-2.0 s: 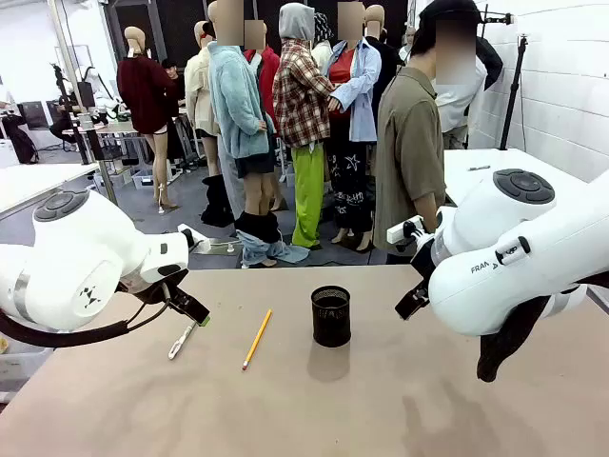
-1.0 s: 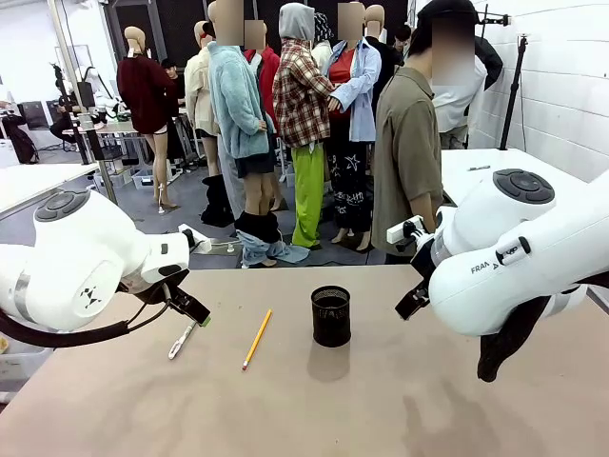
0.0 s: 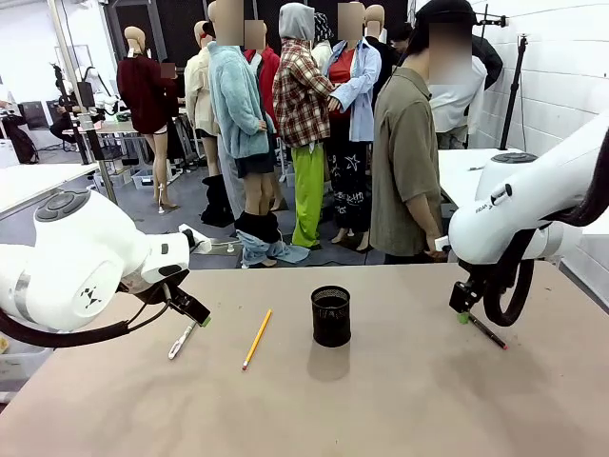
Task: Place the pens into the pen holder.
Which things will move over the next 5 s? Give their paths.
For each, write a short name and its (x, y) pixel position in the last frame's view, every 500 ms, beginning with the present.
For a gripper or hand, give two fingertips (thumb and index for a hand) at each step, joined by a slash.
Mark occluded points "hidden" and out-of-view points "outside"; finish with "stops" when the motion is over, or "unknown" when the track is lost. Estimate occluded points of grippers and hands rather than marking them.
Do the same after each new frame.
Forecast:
black pen with pink end: (484, 328) (484, 328) (484, 328) (483, 330) (451, 312) (400, 276) (351, 255) (323, 259) (317, 275) (321, 287) (326, 310)
hand on the left: (445, 250)/(442, 259) (459, 203)/(455, 211) (487, 188)/(493, 192) (496, 192)/(506, 195) outside outside outside outside outside (504, 182)/(514, 182) outside
hand on the right: outside outside outside outside outside outside (459, 156)/(462, 163) outside (495, 162)/(501, 158) outside outside
robot's right gripper: (493, 307)/(461, 321) (502, 321)/(471, 333) (491, 328)/(475, 334) (484, 332)/(480, 334) (453, 316)/(451, 318) (397, 277)/(397, 280) (347, 256)/(348, 259) (318, 256)/(319, 259) (314, 276)/(314, 279) (319, 283)/(320, 287) (341, 272)/(344, 288)

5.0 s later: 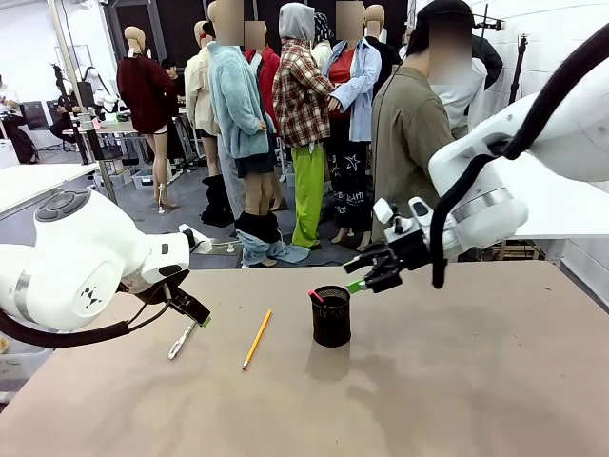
white and grey marker: (185, 338) (185, 338) (185, 338) (185, 338) (185, 338) (185, 338) (186, 337) (187, 337) (211, 310) (241, 276) (253, 276)
short orange pencil: hidden hidden hidden hidden hidden hidden hidden (465, 167) (444, 177) (416, 191) (389, 208)
black pen with teal end: hidden hidden hidden hidden hidden hidden hidden (464, 168) (443, 178) (415, 191) (389, 208)
dark pen with white end: hidden hidden hidden hidden hidden hidden hidden (464, 167) (443, 177) (415, 190) (389, 207)
hand on the left: outside outside outside outside (468, 145)/(472, 144) (444, 165)/(448, 166) (405, 198)/(407, 204) (365, 231)/(367, 242) (345, 246)/(344, 255) (330, 255)/(325, 263) (318, 263)/(314, 270)
hand on the right: outside outside (477, 150)/(481, 155) (481, 154)/(485, 161) outside outside outside (469, 165)/(469, 171) (440, 175)/(443, 181) (403, 187)/(411, 194) (380, 206)/(384, 213)
robot's left gripper: (206, 322)/(177, 304) (206, 322)/(178, 304) (206, 322)/(177, 304) (190, 329)/(158, 313) (200, 329)/(168, 318) (205, 334)/(173, 327) (199, 340)/(177, 335) (191, 339)/(184, 337) (197, 334)/(194, 333) (240, 275)/(238, 273) (253, 280)/(252, 277)
robot's right gripper: (341, 272)/(344, 288) (429, 252)/(420, 269) (495, 270)/(473, 283) (501, 275)/(476, 287) stops

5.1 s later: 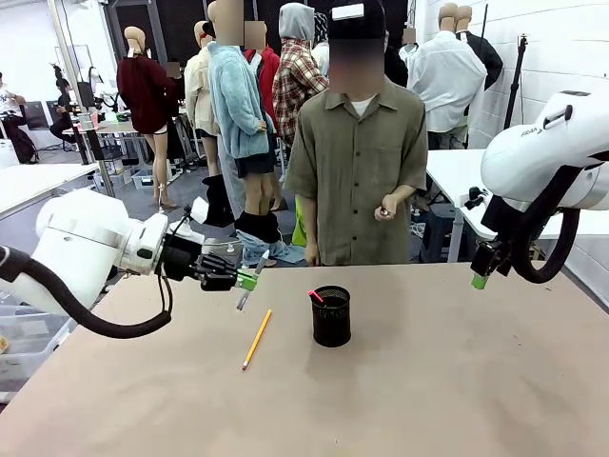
white and grey marker: (253, 280) (266, 284) (275, 279) (297, 252) (324, 252) (273, 257) (203, 264) (133, 272) (157, 266) (206, 254) (261, 241)
short orange pencil: (383, 212) (383, 233) (387, 238) (377, 239) (374, 233) (366, 236) (356, 242) (346, 247) (336, 273) (330, 301) (332, 312)
black pen with teal end: (383, 211) (383, 230) (385, 235) (376, 236) (374, 234) (366, 239) (356, 246) (346, 254) (335, 276) (327, 300) (325, 310)
dark pen with white end: (383, 211) (382, 230) (384, 234) (376, 236) (373, 235) (363, 242) (353, 251) (342, 259) (336, 280) (334, 301) (336, 310)
hand on the left: (316, 264)/(312, 271) (311, 269)/(307, 277) (290, 273)/(285, 281) outside outside outside outside outside outside outside outside
hand on the right: (377, 210)/(380, 218) (376, 228)/(380, 236) (377, 231)/(374, 239) (373, 229)/(363, 237) (367, 222)/(366, 233) (355, 227)/(357, 238) (342, 236)/(346, 245) (328, 244)/(334, 252) (320, 259)/(326, 267) (324, 267)/(331, 275) (373, 243)/(377, 254)
robot's left gripper: (254, 284)/(254, 282) (271, 289)/(272, 286) (273, 290)/(274, 286) (298, 259)/(299, 256) (329, 255)/(330, 252) (337, 274)/(339, 271) (324, 268)/(325, 265) (158, 267)/(160, 263) (118, 290)/(120, 287) (208, 262)/(210, 258) (261, 247)/(263, 244)

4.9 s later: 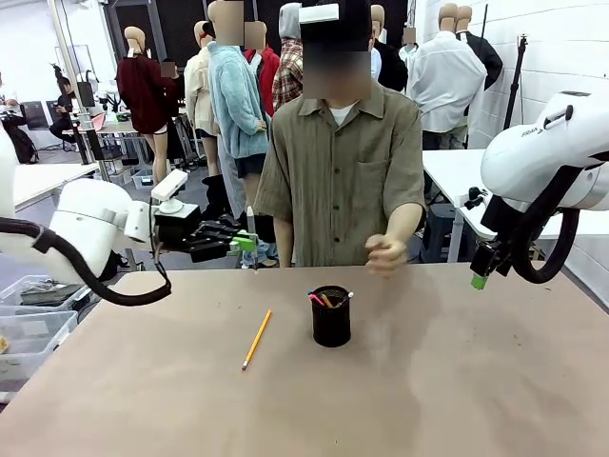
white and grey marker: (253, 240) (292, 244) (327, 252) (340, 277) (335, 309) stops
hand on the right: (366, 245)/(370, 255) (394, 246)/(398, 255) (396, 268)/(400, 277) outside outside outside outside outside outside outside outside
robot's left gripper: (255, 247)/(257, 243) (293, 249)/(295, 246) (332, 258)/(334, 255) (345, 278)/(347, 275) (334, 278)/(341, 268) (275, 263)/(279, 249) (224, 276)/(213, 265) (236, 299)/(221, 291) (261, 315)/(243, 305) (271, 328)/(251, 318) (274, 339)/(254, 330)

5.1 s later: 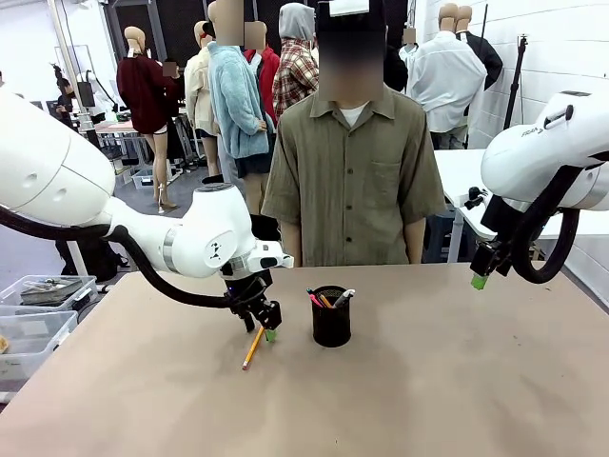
yellow pencil with eraser: (257, 340) (257, 337) (258, 334) (255, 316) (258, 274) (277, 254) (305, 251) (332, 247) (342, 257) (338, 270) (335, 280)
robot's left gripper: (273, 339)/(253, 330) (265, 335)/(257, 331) (264, 335)/(262, 334) (264, 310)/(262, 309) (263, 264)/(262, 263) (281, 243)/(281, 242) (309, 228)/(309, 226) (335, 238)/(336, 237) (346, 252)/(346, 251) (341, 266)/(341, 264) (337, 277)/(338, 276)

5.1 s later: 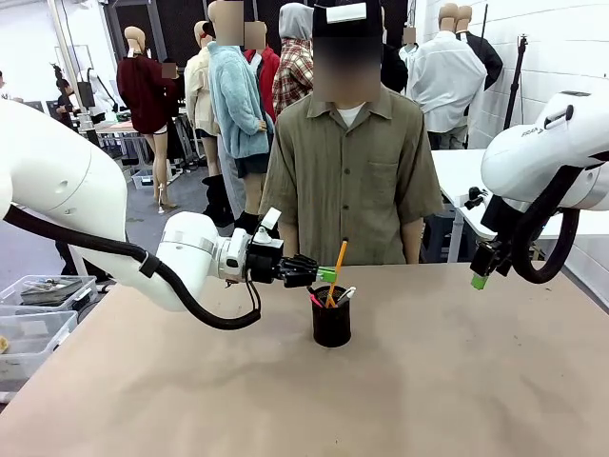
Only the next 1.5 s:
yellow pencil with eraser: (335, 282) (335, 288) (336, 294) (336, 297)
robot's left gripper: (337, 278)/(337, 277) (334, 281)/(336, 271) (299, 274)/(301, 259) (223, 292)/(221, 279)

